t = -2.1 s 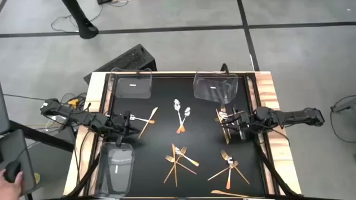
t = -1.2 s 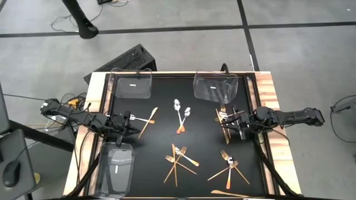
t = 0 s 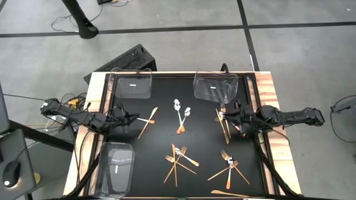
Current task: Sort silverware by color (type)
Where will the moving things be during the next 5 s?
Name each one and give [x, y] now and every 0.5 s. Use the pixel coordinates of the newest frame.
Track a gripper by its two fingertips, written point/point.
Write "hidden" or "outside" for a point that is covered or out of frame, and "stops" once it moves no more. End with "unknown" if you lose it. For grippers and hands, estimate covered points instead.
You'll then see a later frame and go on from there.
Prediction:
silver spoon with orange handle: [233, 124] [233, 124] [233, 124] [233, 124] [233, 124] [233, 124] [233, 124] [234, 123] [234, 122] [233, 110] [220, 81]
left gripper: [140, 114]/[140, 116] [139, 112]/[139, 113] [139, 106]/[140, 111] [135, 101]/[138, 104] [139, 101]/[140, 113] [142, 102]/[143, 120] [144, 103]/[144, 121] stops
right gripper: [222, 114]/[222, 117] [217, 108]/[217, 110] [218, 104]/[223, 119] [216, 100]/[219, 115] [219, 102]/[219, 115] [223, 106]/[220, 117] [230, 114]/[226, 127] [232, 117]/[227, 129] [233, 119]/[229, 126] [232, 108]/[230, 111] [221, 80]/[220, 82]

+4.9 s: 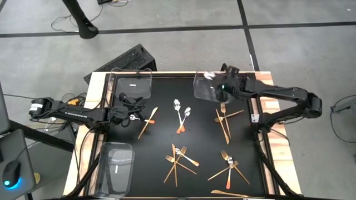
silver spoon with orange handle: [221, 81] [219, 80] [215, 85] [216, 91] stops
right gripper: [221, 80]/[220, 83] [220, 79]/[219, 81] [216, 84]/[215, 87] [216, 86]/[212, 96] [221, 104]/[216, 116] [224, 113]/[217, 122] [223, 115]/[216, 123] [219, 112]/[214, 123] [218, 113]/[214, 123] [219, 114]/[215, 124] [221, 114]/[218, 124]

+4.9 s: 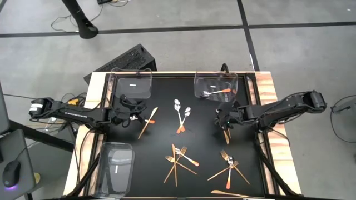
gold fork: [229, 116] [229, 116] [229, 116] [229, 117] [228, 121] stops
right gripper: [220, 116]/[216, 124] [225, 109]/[224, 122] [227, 108]/[225, 120] [222, 111]/[224, 122] [213, 114]/[219, 122] [209, 114]/[215, 121] [209, 111]/[214, 121] [208, 109]/[212, 120] [207, 108]/[212, 119] [205, 109]/[211, 120] [203, 111]/[210, 123]

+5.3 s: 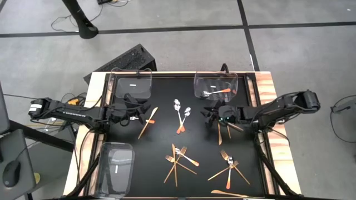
left gripper: [150, 105]/[143, 124] [151, 105]/[145, 123] [153, 105]/[148, 122] [151, 104]/[146, 122] [149, 105]/[143, 123] [151, 107]/[145, 124] [154, 111]/[149, 126] stops
right gripper: [201, 112]/[209, 126] [203, 110]/[210, 124] [204, 109]/[211, 122] [198, 109]/[204, 123] [188, 115]/[192, 126] [184, 117]/[189, 126] [185, 115]/[191, 123] [182, 118]/[187, 124] [179, 119]/[185, 123] [181, 119]/[186, 120] [185, 120]/[189, 119]

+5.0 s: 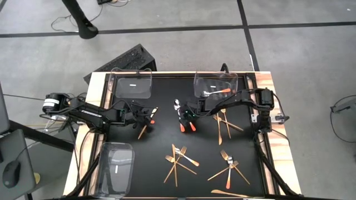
silver spoon with orange handle: [186, 118] [188, 119] [183, 116] [172, 110] [175, 107] [176, 107] [176, 107] [177, 107] [177, 107] stops
left gripper: [154, 112]/[149, 126] [154, 112]/[149, 126] [155, 111]/[150, 125] [158, 109]/[153, 124] [163, 107]/[155, 121] [166, 100]/[157, 115] [168, 99]/[160, 116] [169, 98]/[162, 116] [168, 97]/[162, 116] [164, 99]/[159, 115] [163, 99]/[158, 116]
right gripper: [185, 120]/[189, 119] [186, 120]/[189, 119] [182, 117]/[185, 116] [176, 113]/[178, 112] [176, 109]/[178, 108] stops

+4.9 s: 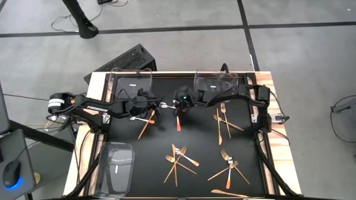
silver spoon with orange handle: [174, 108] [173, 111] [173, 113] [172, 116] [172, 117] [173, 118] [174, 114] [175, 106] [175, 104] stops
left gripper: [164, 98]/[159, 116] [162, 102]/[158, 117] [161, 106]/[157, 119] [159, 109]/[156, 121] [159, 110]/[156, 121] [159, 110]/[156, 121] [159, 110]/[156, 120] [162, 103]/[156, 113] [163, 101]/[156, 111] stops
right gripper: [177, 109]/[178, 107] [175, 112]/[177, 110] [174, 115]/[176, 112] [172, 117]/[175, 114] [173, 119]/[175, 116] [174, 120]/[176, 117] [175, 116]/[176, 113] [176, 108]/[177, 105] [176, 105]/[177, 103] stops

